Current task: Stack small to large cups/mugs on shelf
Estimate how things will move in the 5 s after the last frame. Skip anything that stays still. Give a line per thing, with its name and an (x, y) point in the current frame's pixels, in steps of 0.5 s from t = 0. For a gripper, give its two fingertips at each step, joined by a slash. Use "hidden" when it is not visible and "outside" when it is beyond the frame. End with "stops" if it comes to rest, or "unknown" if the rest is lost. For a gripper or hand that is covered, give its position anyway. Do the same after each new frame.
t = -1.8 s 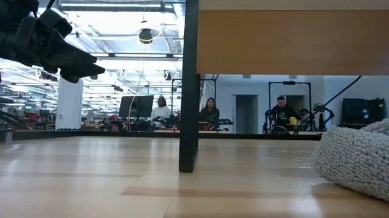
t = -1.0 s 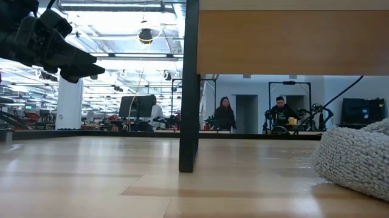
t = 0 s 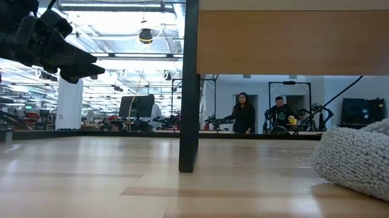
robot's right gripper: (381, 6)/(365, 15) outside/(352, 4) outside outside outside outside outside (368, 28)/(368, 28) outside outside outside

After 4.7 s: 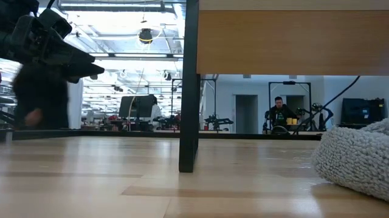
robot's right gripper: outside outside outside outside outside outside outside outside (349, 5)/(349, 5) (340, 22)/(340, 22) (340, 3)/(340, 3)

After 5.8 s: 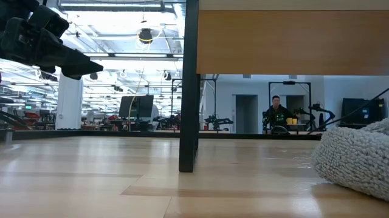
robot's left gripper: (102, 70)/(89, 63) (102, 69)/(88, 64) (102, 69)/(88, 64) (102, 68)/(88, 61) (102, 67)/(88, 60) (102, 65)/(88, 58) (100, 60)/(83, 51) (100, 60)/(83, 51) (92, 41)/(64, 33) (96, 42)/(73, 32) (95, 43)/(72, 32)
robot's right gripper: outside (314, 10)/(314, 10) (296, 23)/(296, 23) (298, 37)/(298, 37) (307, 41)/(307, 41) (304, 46)/(305, 46) (300, 62)/(300, 62) (298, 73)/(298, 73) (294, 74)/(294, 74) stops

